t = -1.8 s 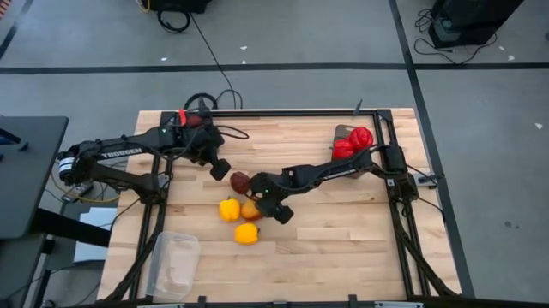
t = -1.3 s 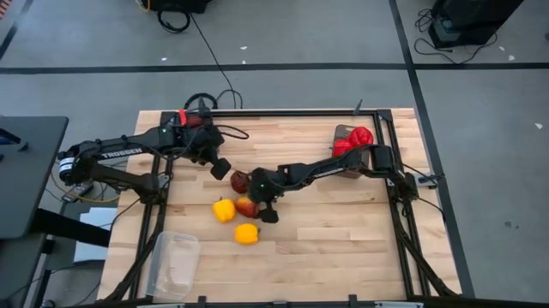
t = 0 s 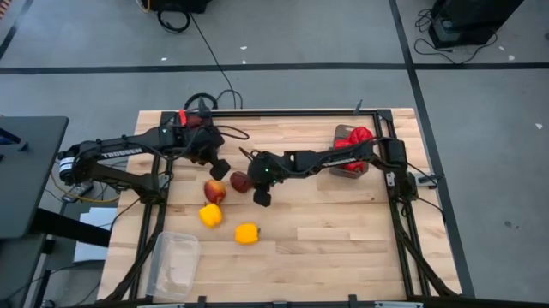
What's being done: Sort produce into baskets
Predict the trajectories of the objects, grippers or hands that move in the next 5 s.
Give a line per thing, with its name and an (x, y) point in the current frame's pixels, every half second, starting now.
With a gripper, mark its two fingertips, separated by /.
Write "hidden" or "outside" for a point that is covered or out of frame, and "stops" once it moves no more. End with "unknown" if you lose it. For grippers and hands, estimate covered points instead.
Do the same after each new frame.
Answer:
dark red apple: (241, 182) (241, 182) (243, 182) (227, 166) (211, 150) (196, 134) (196, 135) stops
red and yellow apple: (214, 192) (218, 188) (218, 188) (218, 188) (218, 188) (218, 188) (218, 188) (218, 188) (218, 188) (214, 167) (209, 145)
robot's left gripper: (217, 153)/(230, 168) (241, 165)/(242, 187) (246, 173)/(246, 190) (229, 139)/(236, 152) (201, 113)/(213, 124) (195, 113)/(210, 125) (215, 146)/(219, 162) (219, 176)/(213, 194) (222, 179)/(214, 198) (226, 163)/(226, 180) (212, 130)/(219, 146)
robot's right gripper: (249, 187)/(250, 183) (267, 193)/(272, 176) (276, 192)/(281, 175) (279, 189)/(285, 174) (279, 191)/(285, 176) (279, 189)/(285, 175) (281, 185)/(287, 171) (287, 182)/(293, 168) (287, 182)/(292, 167) (283, 180)/(290, 166) (280, 180)/(287, 166)

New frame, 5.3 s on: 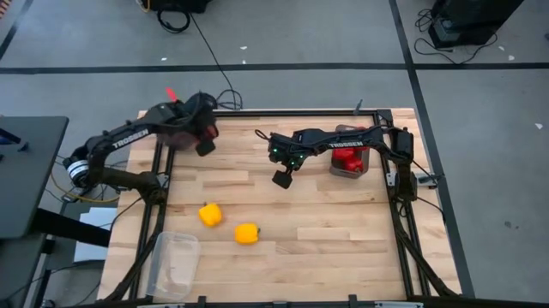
red and yellow apple: (207, 132) (200, 122) (187, 123) (176, 133) (182, 134) (190, 133) (188, 139) stops
robot's left gripper: (202, 125)/(211, 141) (208, 128)/(217, 143) (168, 121)/(185, 131) (168, 124)/(186, 133) (183, 128)/(202, 132) (185, 125)/(203, 133) (183, 121)/(202, 132) (210, 137)/(220, 155) (215, 183)/(227, 199) (206, 196)/(216, 214) (203, 202)/(212, 219)
robot's right gripper: (279, 180)/(287, 167) (280, 180)/(287, 167) (279, 180)/(285, 166) (279, 180)/(285, 166) (282, 181)/(289, 166) (283, 179)/(289, 165) (282, 179)/(289, 165) (270, 182)/(275, 166) (282, 216)/(284, 198) (276, 219)/(281, 202) (277, 223)/(283, 207)

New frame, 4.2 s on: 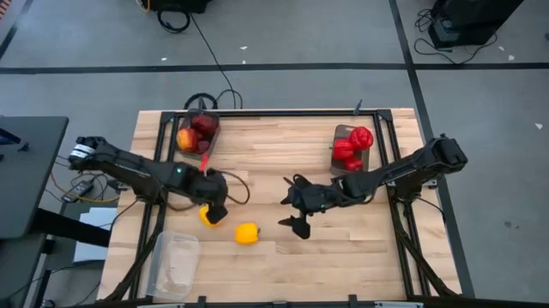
yellow bell pepper: (210, 215) (204, 213) (198, 211) (189, 221) (176, 248) (175, 254) stops
robot's left gripper: (211, 191)/(223, 209) (206, 199)/(216, 218) (203, 203)/(212, 219) (197, 199)/(205, 216) (180, 238)/(185, 260) (180, 238)/(188, 260) (183, 240)/(190, 263) (206, 230)/(212, 254) (241, 223)/(240, 248) (248, 224)/(248, 246) (229, 217)/(232, 233)
robot's right gripper: (279, 222)/(281, 202) (277, 222)/(283, 206) (277, 222)/(283, 207) (275, 221)/(282, 205) (268, 213)/(276, 199) (269, 218)/(278, 202) (271, 221)/(280, 205) (271, 220)/(280, 204) (281, 229)/(290, 213) (288, 237)/(298, 221) (289, 233)/(299, 218)

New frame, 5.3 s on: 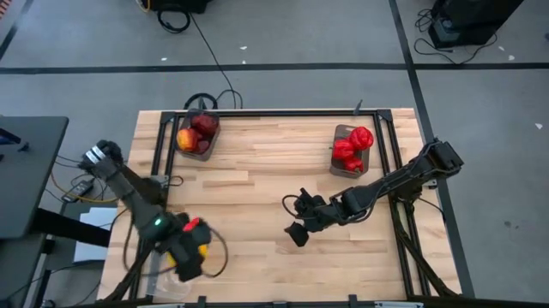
yellow bell pepper: (196, 248) (173, 267) (167, 272) hidden (164, 277) stops
gray basket of red peppers: (350, 151) (350, 151) (350, 151) (350, 151) (351, 145) (352, 141) (356, 139) stops
robot's left gripper: (194, 243)/(198, 261) (163, 263)/(170, 284) (168, 262)/(175, 285) (178, 257)/(186, 280) (182, 246)/(192, 268) (194, 230)/(205, 251) (204, 219)/(214, 240) (215, 183)/(227, 202) (239, 142)/(249, 157) (224, 136)/(234, 150) (214, 126)/(225, 138)
robot's right gripper: (285, 231)/(296, 217) (279, 222)/(289, 212) (314, 209)/(328, 199) (343, 195)/(352, 188) (353, 170)/(361, 165) (320, 162)/(326, 158) (334, 149)/(339, 147) (320, 143)/(324, 141) (311, 141)/(316, 139) (315, 131)/(320, 129) (317, 125)/(322, 123)

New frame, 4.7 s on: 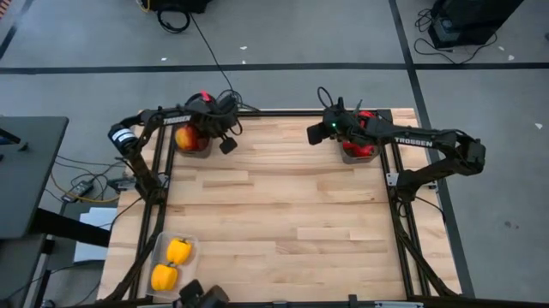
robot's left gripper: (219, 131)/(228, 145) (217, 122)/(228, 134) (251, 113)/(260, 125) (280, 115)/(280, 116) (274, 123)/(275, 124) (249, 136)/(249, 137) (255, 153)/(255, 154) (246, 177)/(246, 177) (234, 176)/(234, 176) (222, 175)/(222, 175) (216, 175)/(216, 175)
robot's right gripper: (316, 126)/(321, 125) (316, 126)/(321, 124) (304, 151)/(307, 148) (313, 158)/(313, 157) (295, 161)/(295, 161) (284, 169)/(284, 168) (291, 166)/(291, 166) (306, 160)/(306, 160) (319, 165)/(319, 165) (338, 164)/(338, 164) (341, 168)/(341, 168)

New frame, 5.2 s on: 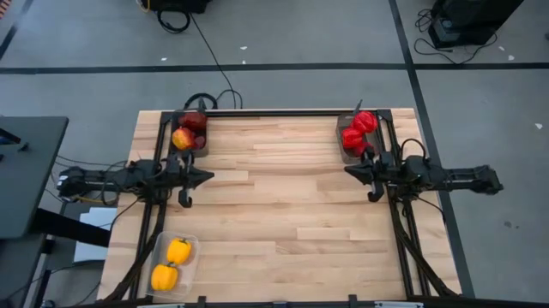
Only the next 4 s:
robot's right gripper: (344, 168)/(344, 168) (346, 169)/(346, 169) (343, 179)/(343, 179) stops

